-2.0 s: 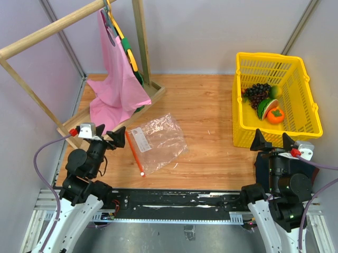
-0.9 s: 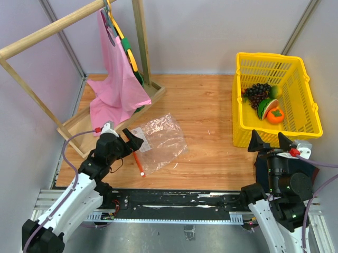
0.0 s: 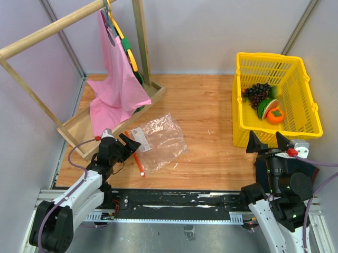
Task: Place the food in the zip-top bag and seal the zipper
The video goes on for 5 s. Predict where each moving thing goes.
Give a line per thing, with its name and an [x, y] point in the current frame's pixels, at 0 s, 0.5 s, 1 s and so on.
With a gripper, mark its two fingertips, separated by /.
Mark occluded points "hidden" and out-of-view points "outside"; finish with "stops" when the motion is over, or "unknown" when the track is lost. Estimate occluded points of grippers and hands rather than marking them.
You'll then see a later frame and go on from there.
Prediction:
clear zip-top bag with orange zipper: [157, 144] [157, 144] [158, 144] [161, 142] [162, 140] [166, 138] [170, 136] [174, 134] [177, 134] [177, 133] [171, 129]
robot's left gripper: [131, 151]/[139, 143] [132, 150]/[140, 143] [134, 150]/[139, 144] [137, 148]/[138, 146] [139, 143]/[139, 143] [139, 128]/[139, 128] [149, 122]/[149, 122] [164, 127]/[164, 127] [171, 128]/[171, 128] [174, 130]/[174, 130] [176, 130]/[176, 130]
robot's right gripper: [252, 130]/[276, 131] [251, 130]/[276, 130] [251, 130]/[275, 130] [251, 130]/[275, 130] [246, 131]/[270, 129] [228, 126]/[249, 118] [199, 127]/[215, 115] [182, 136]/[197, 123] [175, 139]/[190, 129] [177, 138]/[188, 131] [186, 134]/[186, 133]

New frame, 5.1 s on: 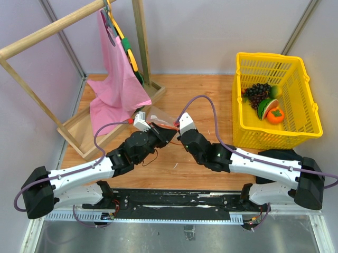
clear zip-top bag with orange zipper: [170, 129] [174, 124] [178, 123] [182, 122] [180, 122] [178, 122] [174, 118] [169, 119] [173, 128] [176, 136] [178, 138]
robot's left gripper: [176, 130]/[176, 130] [171, 134]/[175, 131] [169, 139]/[176, 135] [174, 136]/[179, 133] [175, 135]/[180, 132] [178, 131]/[179, 131] [174, 125]/[174, 125] [172, 126]/[172, 126] [169, 130]/[169, 130] [172, 135]/[172, 135] [176, 138]/[176, 138]
robot's right gripper: [186, 133]/[186, 133] [187, 133]/[187, 133] [188, 132]/[188, 132] [188, 133]/[188, 133] [188, 133]/[188, 133] [187, 134]/[187, 134] [187, 133]/[189, 132] [177, 122]/[182, 121] [187, 130]/[188, 130] [187, 139]/[192, 138] [195, 135]/[195, 135]

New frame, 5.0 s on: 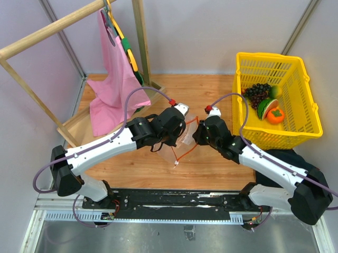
clear zip-top bag with orange zipper: [178, 139] [178, 135] [180, 131] [180, 128] [182, 128] [182, 129] [182, 129] [182, 129] [181, 128] [180, 127] [178, 123]
watermelon slice: [267, 109] [267, 109] [267, 109] [267, 109] [267, 109] [265, 108] [263, 107] [264, 105] [267, 102] [271, 92] [263, 86]
orange persimmon: [275, 116] [275, 116] [275, 116] hidden [275, 116] [273, 117] [275, 124] stops
robot's left gripper: [176, 138]/[176, 138] [175, 130]/[175, 130] [176, 130]/[176, 130] [179, 126]/[179, 126] [181, 126]/[181, 126] [182, 126]/[182, 126] [182, 127]/[182, 127] [182, 127]/[182, 127] [181, 127]/[181, 127] [179, 125]/[179, 125] [178, 122]/[178, 122]
robot's right gripper: [194, 135]/[195, 135] [197, 134]/[199, 134] [196, 121]/[210, 117] [239, 94]/[261, 96] [259, 94]/[277, 101] [257, 105]/[271, 111] [253, 108]/[266, 114] [255, 110]/[265, 114] [260, 103]/[270, 107] [261, 93]/[271, 98] [243, 90]/[252, 93]

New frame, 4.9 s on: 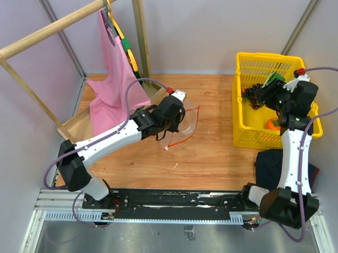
clear zip-top bag with orange zipper: [178, 125] [178, 120] [178, 120] [179, 123] [180, 125] [177, 130] [175, 132] [173, 133] [172, 133] [171, 133] [169, 136]
watermelon slice: [272, 86] [238, 88] [206, 109] [199, 114] [194, 117] [187, 122] [172, 135] [164, 139] [163, 138] [161, 137] [160, 135]
robot's left gripper: [177, 124]/[177, 124] [177, 119]/[177, 119] [178, 118]/[178, 118] [178, 117]/[178, 117] [181, 120]/[181, 120] [182, 127]/[182, 127] [183, 127]/[183, 127] [180, 127]/[180, 127] [178, 127]/[178, 127] [176, 128]/[176, 128] [176, 131]/[176, 131]
robot's right gripper: [256, 91]/[265, 96] [222, 99]/[231, 99] [197, 123]/[203, 122] [188, 132]/[193, 132] [186, 124]/[191, 126] [184, 123]/[190, 126] [184, 123]/[193, 127] [191, 120]/[201, 120] [213, 108]/[231, 105] [254, 104]/[276, 108] [262, 122]/[282, 130]

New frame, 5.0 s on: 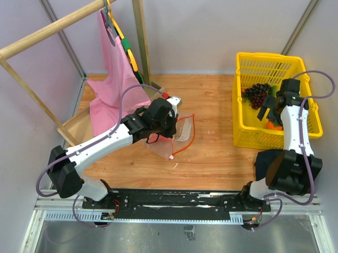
orange persimmon: [275, 125] hidden hidden hidden hidden hidden hidden hidden hidden [272, 116] hidden
yellow mango: hidden hidden hidden [260, 127] [261, 127] [262, 127] [263, 126] [264, 123] [263, 112] [252, 96] [223, 103]
robot's right gripper: [263, 120]/[283, 128] [260, 129]/[277, 139] [255, 134]/[272, 144] [250, 125]/[266, 134] [256, 125]/[271, 136] [260, 125]/[272, 138] [262, 126]/[270, 135] [260, 122]/[270, 132] [261, 109]/[272, 118] [251, 94]/[264, 99] [219, 103]/[230, 102]

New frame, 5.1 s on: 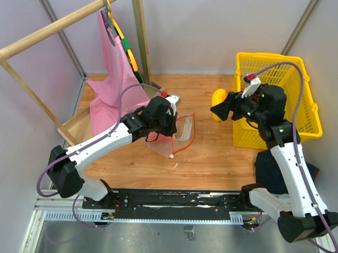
clear zip-top bag with orange zipper: [170, 136] [170, 136] [169, 137] [169, 142] [169, 143] [168, 145] [168, 145] [174, 138] [180, 131] [177, 132] [173, 132]
watermelon slice: [160, 135] [160, 135] [161, 136] [161, 147] [160, 148] [159, 149] [159, 149] [168, 145] [177, 140] [173, 142] [167, 143]
yellow mango: [219, 104] [193, 129] [186, 134] [185, 132] [184, 137] [182, 144] [182, 144] [179, 133] [176, 121] [174, 125] [171, 126]
robot's left gripper: [176, 130]/[176, 130] [176, 129]/[176, 129] [176, 131]/[176, 131] [178, 136]/[178, 136] [179, 136]/[179, 136] [178, 136]/[178, 136] [178, 136]/[178, 136] [176, 136]/[176, 136] [174, 130]/[174, 130] [170, 124]/[170, 124] [165, 121]/[165, 121]
robot's right gripper: [212, 108]/[223, 105] [187, 137]/[195, 130] [182, 140]/[190, 134] [179, 134]/[188, 130] [180, 129]/[194, 124] [192, 136]/[206, 133] [193, 149]/[200, 148] [191, 138]/[191, 138] [197, 122]/[197, 122] [198, 121]/[199, 121] [198, 128]/[199, 128]

